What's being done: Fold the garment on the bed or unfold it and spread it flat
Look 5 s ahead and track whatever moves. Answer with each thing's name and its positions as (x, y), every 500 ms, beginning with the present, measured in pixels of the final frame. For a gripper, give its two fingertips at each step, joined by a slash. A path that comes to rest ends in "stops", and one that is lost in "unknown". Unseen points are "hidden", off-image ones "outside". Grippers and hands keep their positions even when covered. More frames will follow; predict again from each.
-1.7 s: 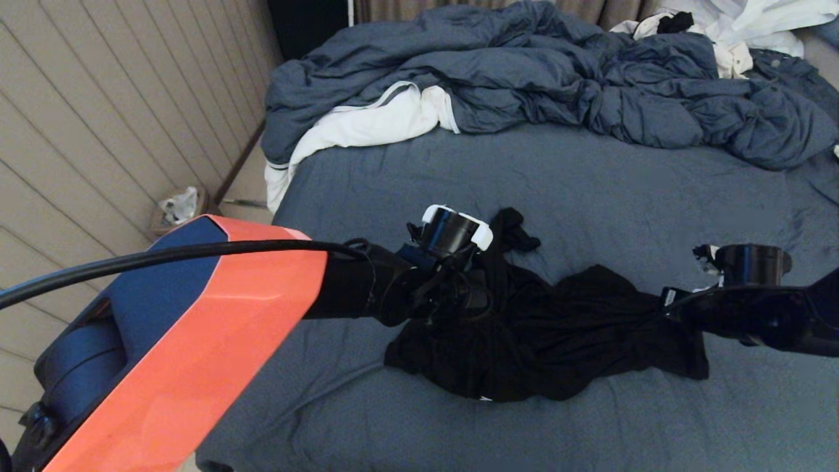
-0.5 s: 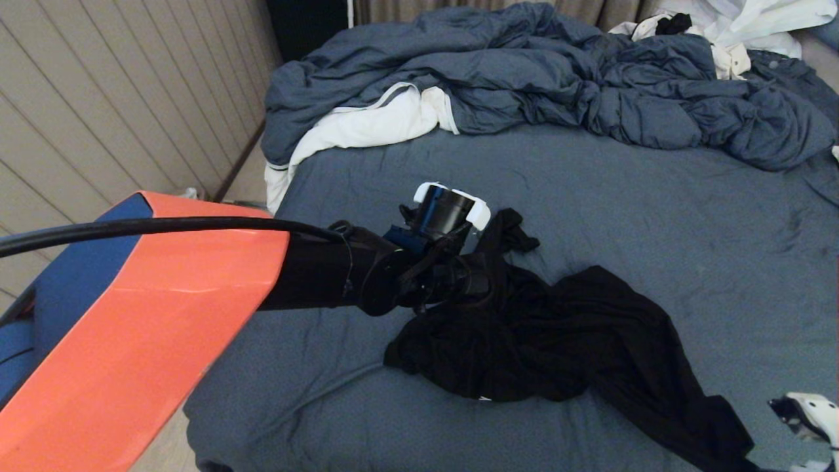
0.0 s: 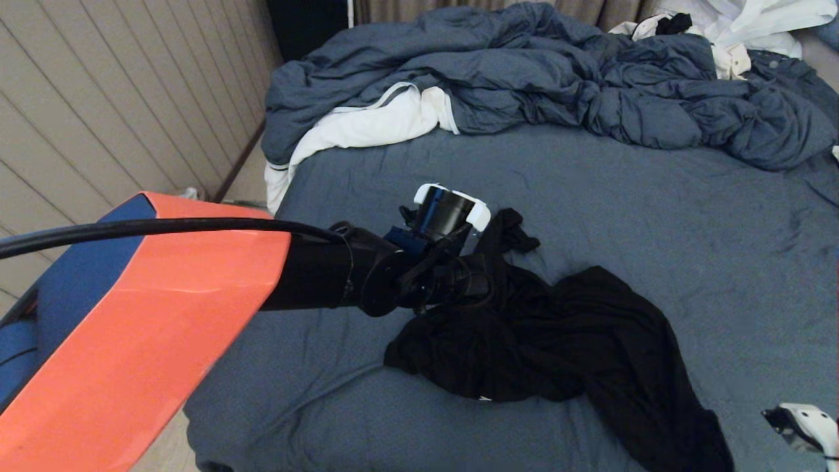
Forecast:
black garment: (565, 351) (564, 353) (564, 353) (564, 353) (564, 353) (564, 353) (564, 353) (564, 353) (564, 351) (559, 366) (555, 370)
robot's left gripper: (468, 277)/(469, 277) (468, 276)/(469, 275) (460, 278)/(461, 278) (477, 279)/(478, 279) (491, 294)/(495, 294) (478, 312)/(518, 314) (478, 320)/(512, 322) (494, 325)/(495, 325) (489, 311)/(490, 311) (457, 378)/(459, 379) outside
robot's right gripper: outside (720, 464)/outside (692, 341)/(696, 341) (641, 307)/(643, 308) (631, 317)/(633, 318) (626, 328)/(628, 329) (622, 339)/(624, 340) stops

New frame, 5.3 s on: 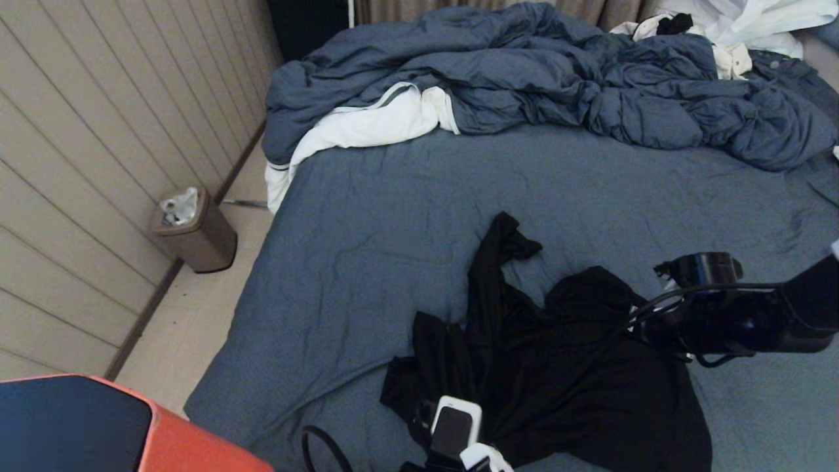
robot's left gripper: outside outside (442, 392)/(503, 408) (429, 343)/(456, 345) (439, 345)/(441, 345) (435, 329)/(450, 330) (427, 331)/(471, 334) (425, 341)/(477, 347) (422, 342)/(479, 347) (433, 342)/(469, 346) (449, 345)/(450, 345)

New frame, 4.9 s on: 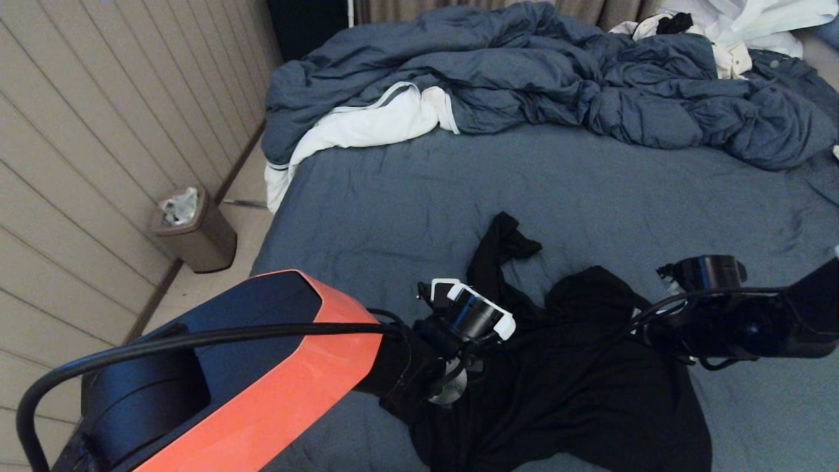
robot's left gripper: (449, 344)/(451, 344) (444, 344)/(446, 344) (418, 338)/(420, 338) (388, 424)/(389, 425) outside outside (372, 399)/(435, 411) (389, 327)/(450, 330) (424, 334)/(489, 339) (445, 349)/(508, 357) (440, 354)/(478, 358)

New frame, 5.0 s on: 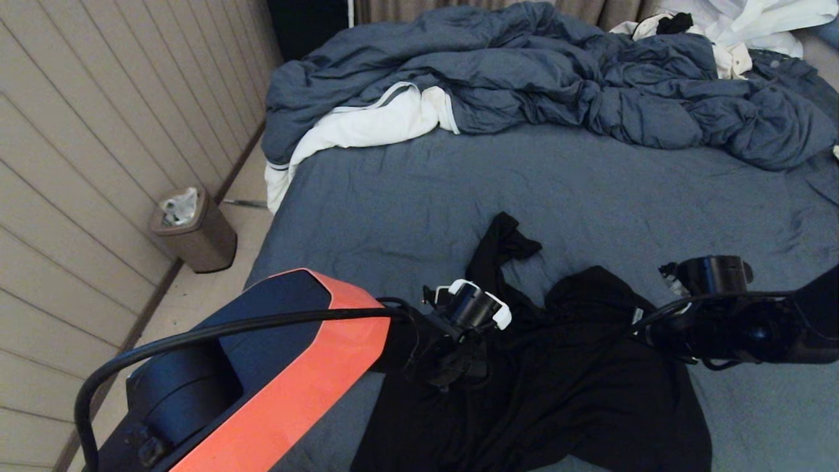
black garment: (544, 382) (528, 375) (512, 367) (499, 362) stops
robot's left gripper: (440, 354)/(478, 358) (439, 329)/(442, 329) (385, 272)/(388, 272) (384, 266)/(386, 266) (385, 266)/(387, 266) (385, 270)/(387, 270) (385, 272)/(387, 272) (385, 273)/(387, 273) (386, 275)/(388, 275) (386, 275)/(388, 275) (384, 252)/(386, 252)
robot's right gripper: (625, 339)/(627, 340) (625, 340)/(627, 341) (625, 340)/(627, 341) (624, 325)/(626, 326) (611, 275)/(613, 275) (589, 271)/(617, 280) (590, 260)/(632, 273) (577, 275)/(622, 289) (576, 283)/(605, 292) (587, 279)/(589, 280) (604, 241)/(606, 242)

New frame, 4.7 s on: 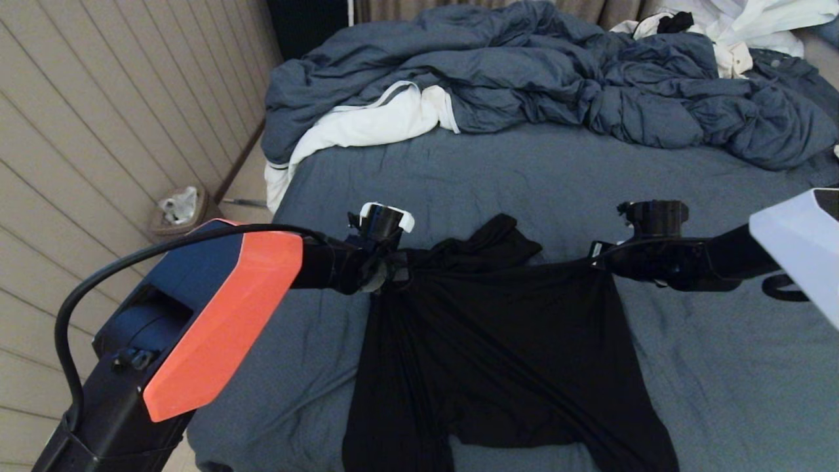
black garment: (498, 358) (496, 354) (493, 350) (490, 346) stops
robot's left gripper: (385, 265)/(387, 265) (384, 246)/(386, 245) (381, 250)/(383, 250) (366, 251)/(394, 251) (349, 237)/(389, 235) (342, 238)/(388, 236) (342, 242)/(390, 241) (360, 256)/(411, 256) (360, 239)/(402, 237) (357, 278)/(358, 277) (372, 328)/(374, 328)
robot's right gripper: (599, 261)/(601, 261) (598, 228)/(600, 229) (586, 231)/(588, 231) (573, 230)/(602, 234) (574, 221)/(616, 227) (577, 219)/(624, 226) (576, 221)/(624, 228) (573, 224)/(623, 231) (587, 224)/(617, 228) (607, 264)/(609, 264) (598, 318)/(600, 318)

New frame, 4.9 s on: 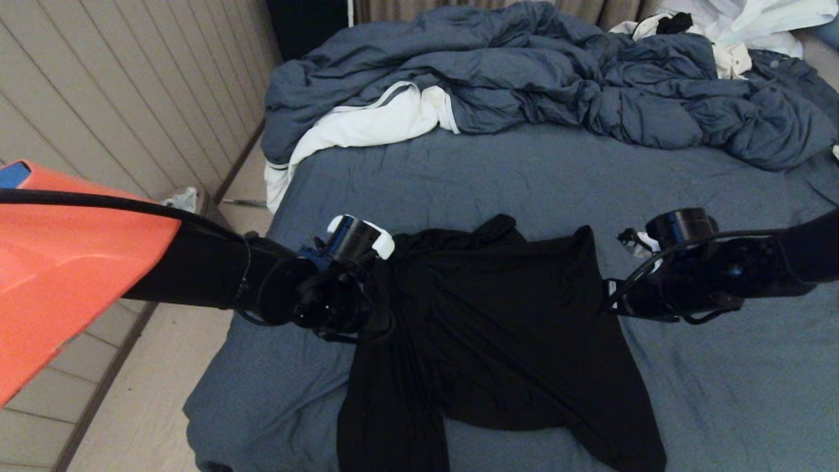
black garment: (489, 342) (489, 342) (489, 342) (489, 342) (489, 342) (489, 342) (489, 342) (485, 341) (476, 339) stops
robot's left gripper: (370, 319)/(371, 319) (394, 345)/(395, 345) (385, 319)/(386, 319) (380, 306)/(399, 305) (379, 326)/(423, 325) (372, 332)/(423, 331) (377, 327)/(401, 326) (382, 320)/(383, 320) (343, 274)/(344, 275) (343, 283)/(344, 284) (343, 290)/(344, 290)
robot's right gripper: (602, 312)/(603, 313) (583, 331)/(585, 332) (582, 333)/(583, 334) (580, 336)/(581, 336) (579, 336)/(581, 336) (578, 338)/(580, 338) (577, 337)/(579, 337) (577, 337)/(578, 337) (577, 337)/(578, 337) (579, 343)/(581, 343) (614, 392)/(616, 392)

